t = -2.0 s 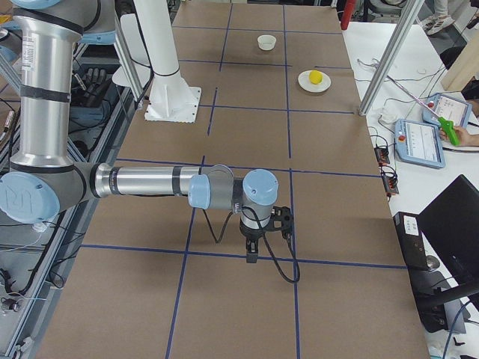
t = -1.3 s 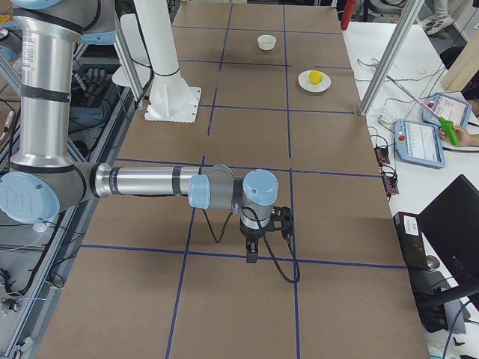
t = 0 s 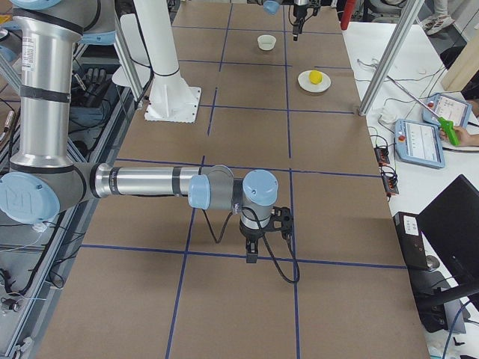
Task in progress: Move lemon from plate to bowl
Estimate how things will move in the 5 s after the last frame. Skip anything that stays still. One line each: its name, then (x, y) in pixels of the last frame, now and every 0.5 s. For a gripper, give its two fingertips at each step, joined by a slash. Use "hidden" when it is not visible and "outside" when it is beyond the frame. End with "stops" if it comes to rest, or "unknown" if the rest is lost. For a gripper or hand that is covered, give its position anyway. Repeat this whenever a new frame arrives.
yellow lemon: (316, 77) (316, 77) (316, 77) (316, 77) (316, 77) (316, 77) (315, 78) (319, 73) (315, 60) (309, 46) (295, 40)
robot's left gripper: (299, 36)/(294, 43) (313, 49)/(309, 57) (318, 63)/(313, 71) (317, 71)/(313, 78) (318, 73)/(314, 81) (316, 76)/(312, 84) (315, 78)/(311, 85) (318, 76)/(315, 82) (318, 60)/(317, 64) (302, 45)/(301, 49) (289, 39)/(289, 44)

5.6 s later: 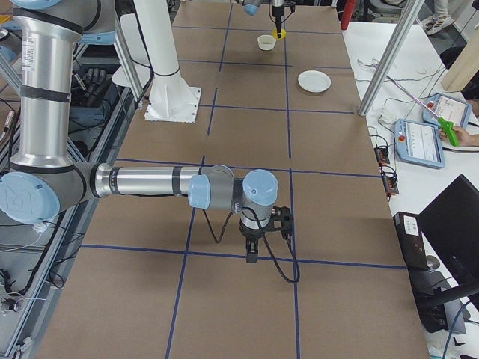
yellow lemon: (278, 34) (274, 32) (271, 31) (268, 31) (268, 35) (267, 40) stops
robot's left gripper: (277, 36)/(277, 40) (272, 34)/(272, 39) (268, 33)/(268, 38) (267, 35)/(267, 39) (267, 34)/(267, 40) (268, 34)/(268, 40) (276, 24)/(273, 30) (282, 6)/(278, 12) outside/(271, 0) outside/(263, 1) outside

